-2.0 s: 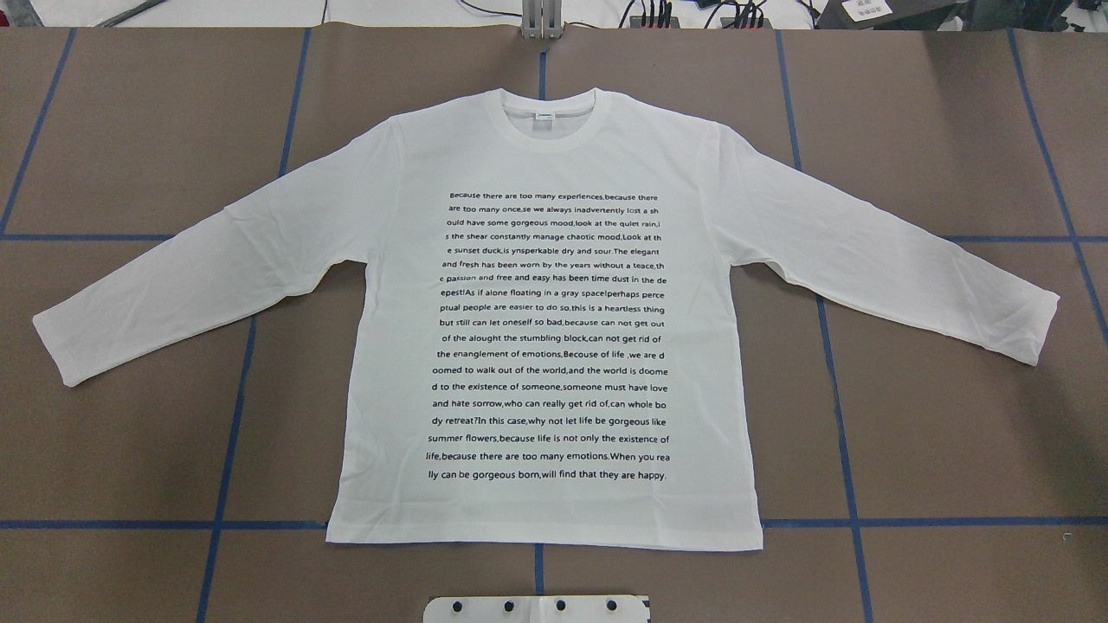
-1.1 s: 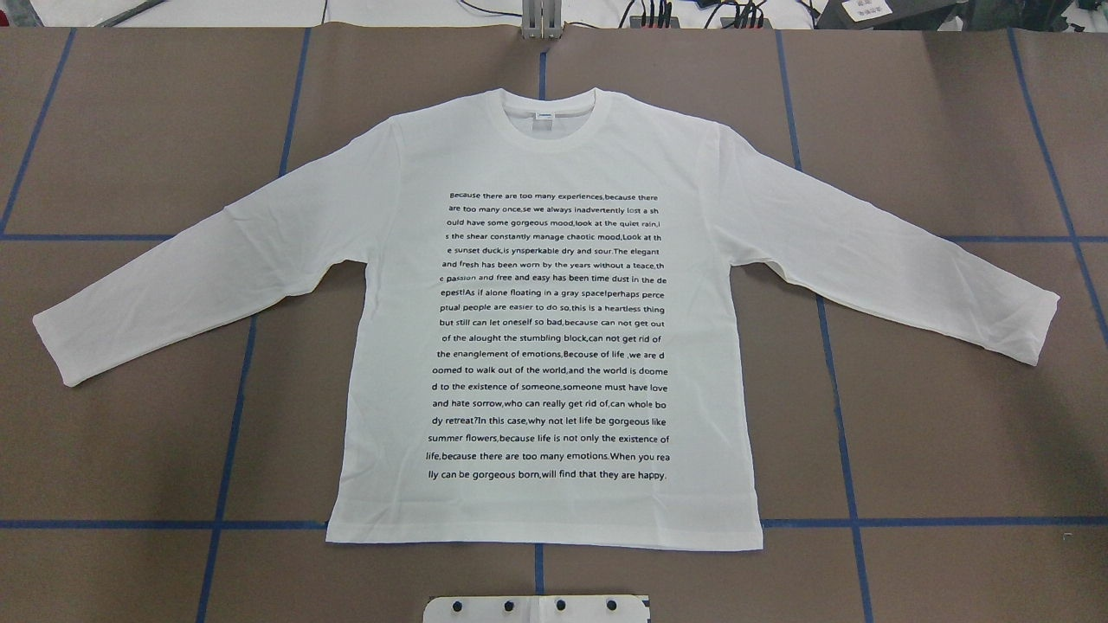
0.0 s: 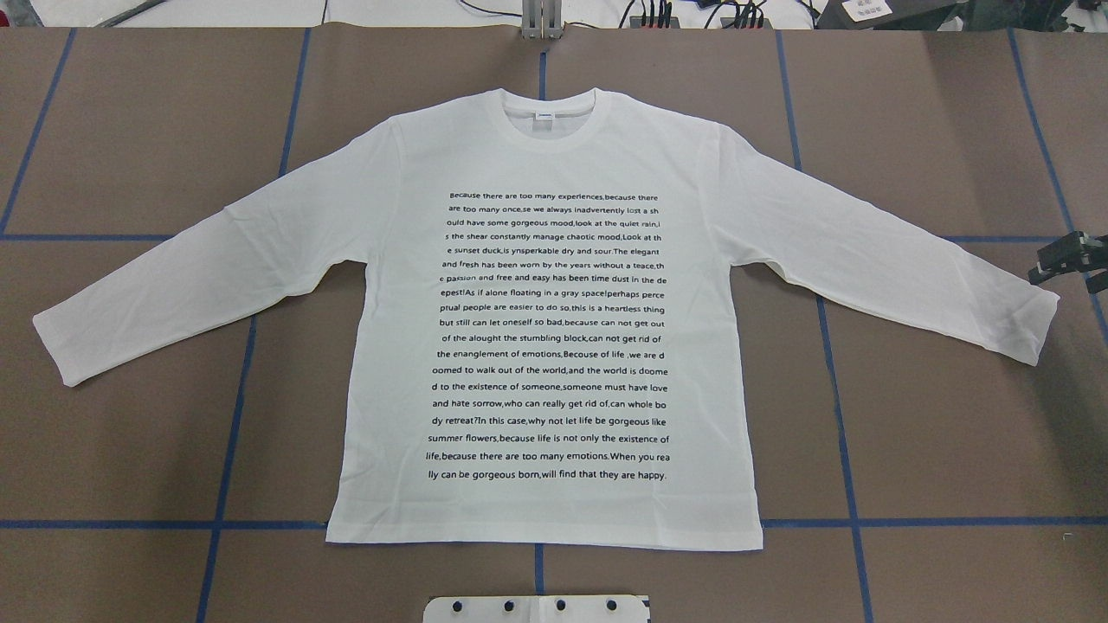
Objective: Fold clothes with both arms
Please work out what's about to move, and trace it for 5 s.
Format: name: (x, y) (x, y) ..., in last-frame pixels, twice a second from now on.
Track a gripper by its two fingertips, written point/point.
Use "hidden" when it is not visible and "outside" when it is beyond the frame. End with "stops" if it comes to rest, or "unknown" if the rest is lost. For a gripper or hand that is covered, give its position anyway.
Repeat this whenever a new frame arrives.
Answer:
white long-sleeved printed shirt: (545, 313) (545, 313) (546, 313) (547, 313) (545, 313) (539, 312) (523, 313) (512, 315) (505, 317) stops
robot's right gripper: (1035, 280)/(1089, 287) (1036, 285)/(1088, 295) (1034, 288)/(1079, 298) (1044, 295)/(1062, 299) (1035, 290)/(1036, 290) (946, 252)/(948, 253) (730, 200)/(731, 201) (495, 137)/(496, 139) (401, 208)/(402, 210) (396, 226)/(397, 227) (388, 214)/(389, 216)

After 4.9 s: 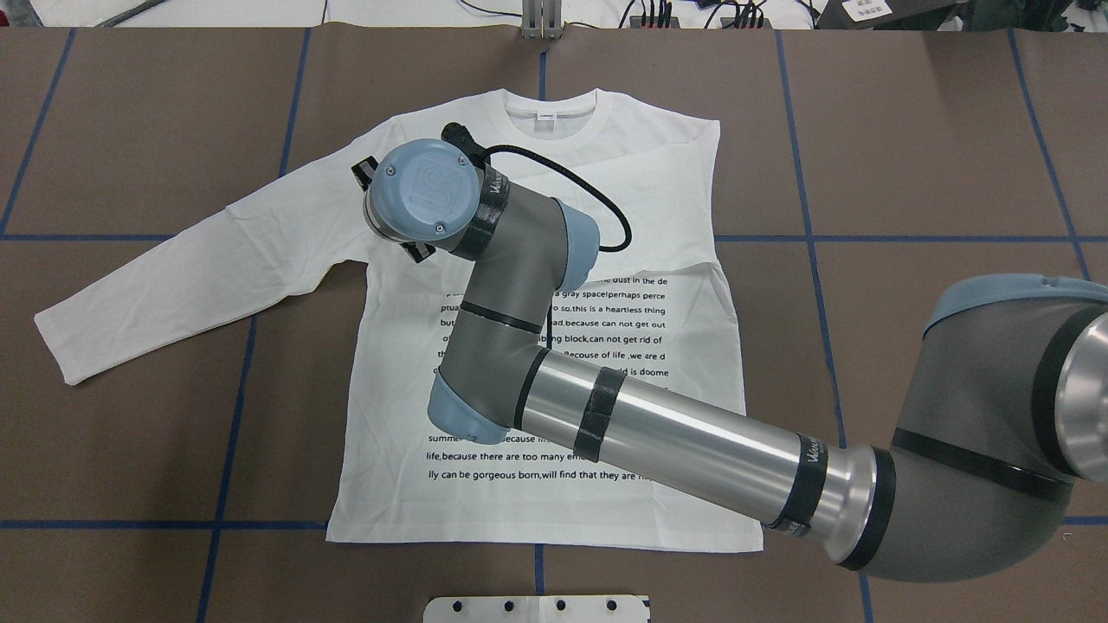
robot's left gripper: outside outside outside outside outside/(10, 287) (2, 293)/(38, 296) (23, 303)/(54, 307) (30, 313)/(58, 316) (35, 316)/(56, 319) (54, 310)/(54, 310) (134, 246)/(134, 246)
robot's right gripper: (389, 217)/(390, 219) (385, 203)/(388, 208) (368, 157)/(393, 202) (423, 140)/(456, 203) (556, 169)/(595, 225) (652, 176)/(695, 229) (664, 182)/(707, 234) (664, 184)/(707, 236) (663, 184)/(707, 236) (665, 182)/(708, 234) (697, 169)/(742, 221)

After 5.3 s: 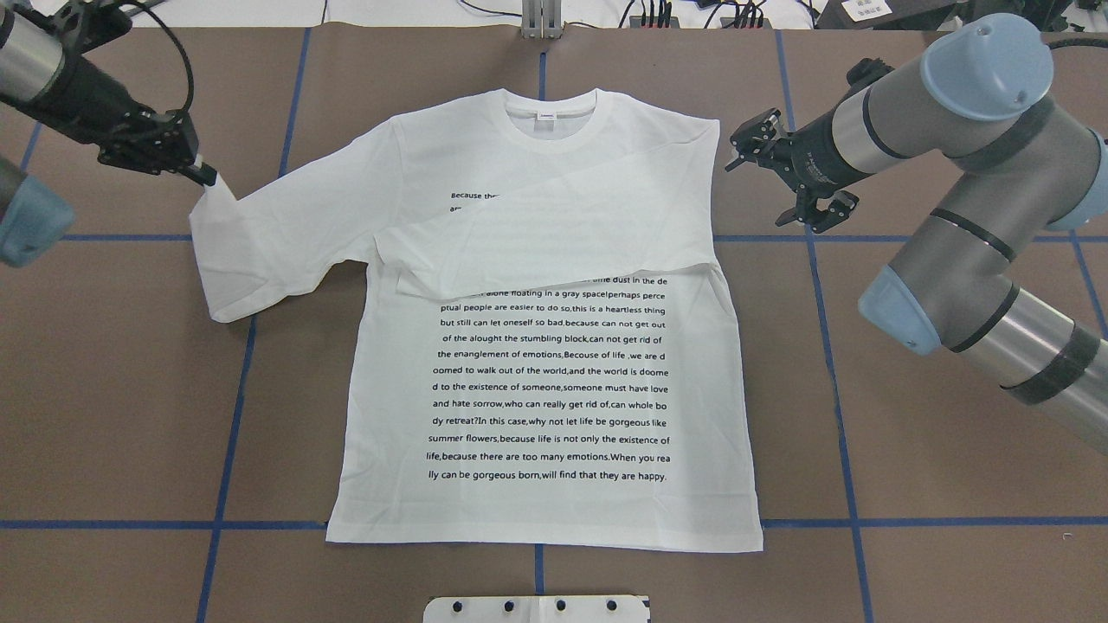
white long-sleeved printed shirt: (518, 318) (531, 321) (542, 324) stops
robot's left gripper: (221, 179)/(222, 179) (409, 111)/(409, 110) (622, 135)/(623, 135) (695, 179)/(696, 179) (708, 198)/(709, 197) (716, 199)/(731, 191) (707, 203)/(762, 172) (647, 206)/(697, 175) (539, 193)/(581, 165) (519, 190)/(561, 161) (516, 183)/(558, 155)
robot's right gripper: (733, 170)/(779, 219) (774, 177)/(823, 222) (830, 175)/(883, 214) (889, 181)/(946, 213) (895, 185)/(952, 215) (897, 187)/(954, 217) (880, 191)/(936, 225) (768, 265)/(819, 308) (711, 402)/(764, 448) (711, 461)/(760, 512) (717, 496)/(761, 541)

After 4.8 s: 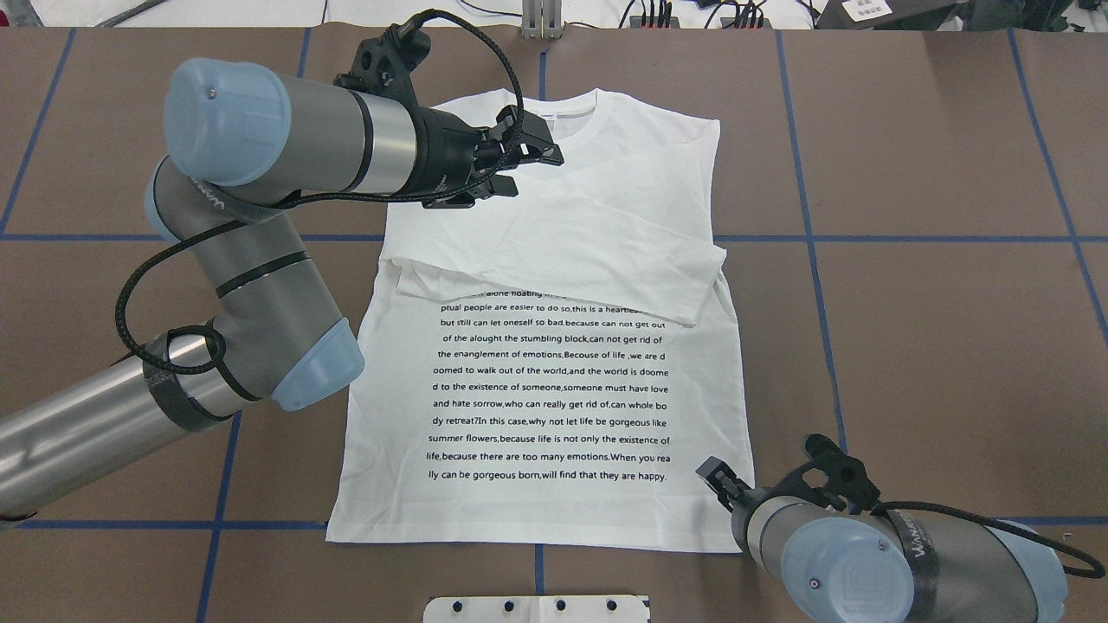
robot's left gripper: (517, 185)/(559, 156) (512, 185)/(554, 156) (509, 184)/(550, 155) (507, 183)/(548, 155) (501, 186)/(542, 157) (498, 186)/(539, 158) (437, 262)/(477, 238) (342, 405)/(387, 386) (310, 491)/(356, 471) (318, 536)/(360, 517) (320, 541)/(358, 524)
robot's right gripper: (714, 479)/(760, 529) (720, 507)/(759, 549) (732, 514)/(768, 552) (734, 526)/(764, 558) (739, 539)/(754, 556) (744, 549)/(744, 549) stops

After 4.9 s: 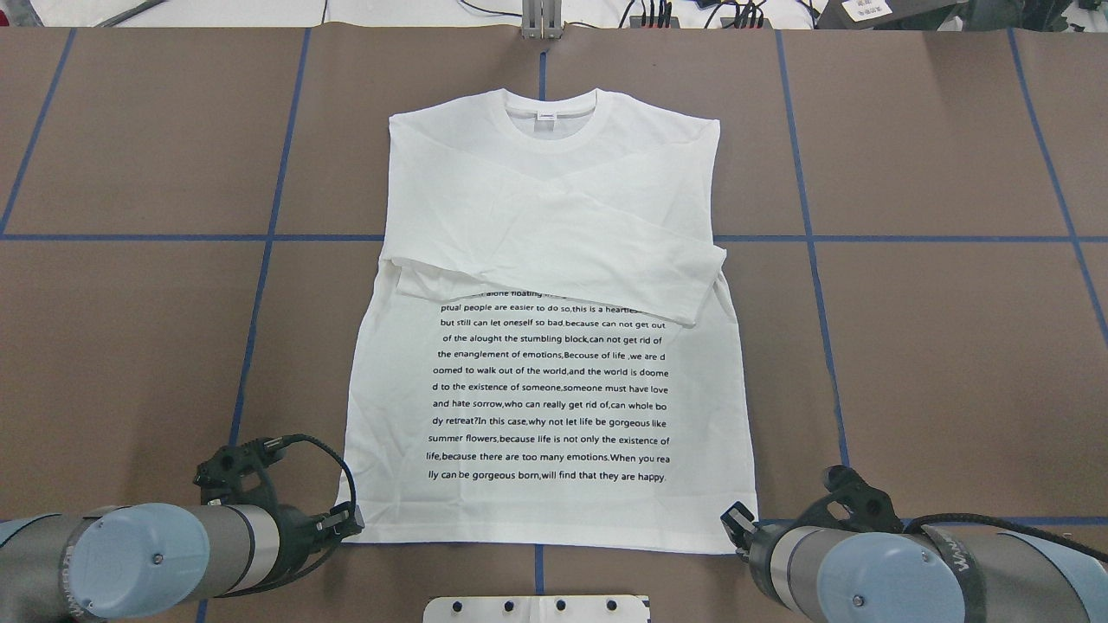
white long-sleeved printed shirt: (547, 325) (547, 325) (548, 328) (552, 351) (552, 353) (552, 322) (551, 280) (548, 257) (546, 243) (545, 232) (545, 229)
robot's left gripper: (319, 541)/(359, 524) (335, 535)/(348, 530) (348, 533)/(349, 533) (356, 576)/(357, 576) (359, 573)/(360, 572) (372, 444)/(372, 444) (362, 302)/(363, 302) (358, 228)/(359, 228) (353, 170)/(354, 169) (358, 149)/(358, 148) (362, 148)/(362, 148)
robot's right gripper: (745, 550)/(746, 550) (744, 550)/(745, 550) (747, 549)/(748, 550) (766, 564)/(766, 565) (772, 554)/(772, 554) (755, 451)/(755, 451) (758, 332)/(759, 332) (746, 253)/(746, 253) (737, 189)/(738, 189) (732, 152)/(733, 152) (719, 145)/(719, 145)

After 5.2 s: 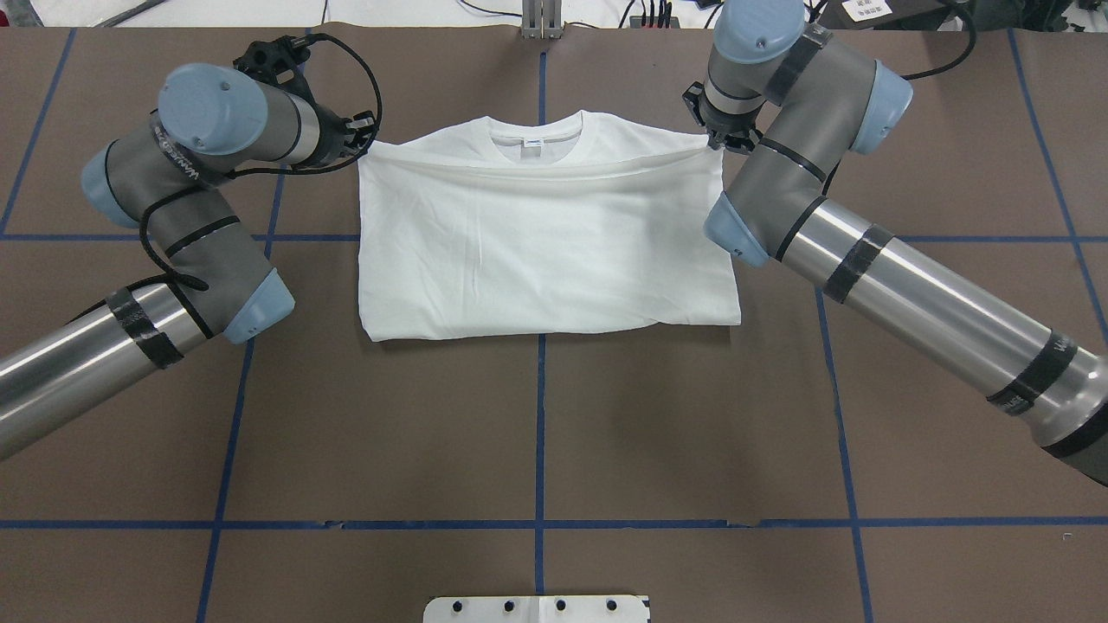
white long-sleeved printed shirt: (545, 228) (545, 228) (545, 228) (545, 228) (545, 228) (545, 228) (546, 229) (555, 241) (596, 300) (637, 400) (654, 460)
robot's left gripper: (362, 149)/(363, 149) (365, 150)/(366, 150) (360, 153)/(373, 147) (352, 139)/(376, 129) (349, 136)/(373, 126) (347, 137)/(372, 127) (347, 137)/(371, 127) (350, 135)/(374, 125) (363, 134)/(388, 124) (364, 167)/(388, 157) (393, 213)/(421, 203)
robot's right gripper: (716, 144)/(716, 144) (714, 148)/(714, 149) (703, 146)/(707, 149) (696, 143)/(732, 175) (719, 239)/(762, 285) (709, 287)/(751, 332) (718, 306)/(733, 323) (729, 319)/(731, 321) (741, 448)/(743, 450) (740, 615)/(743, 617) outside

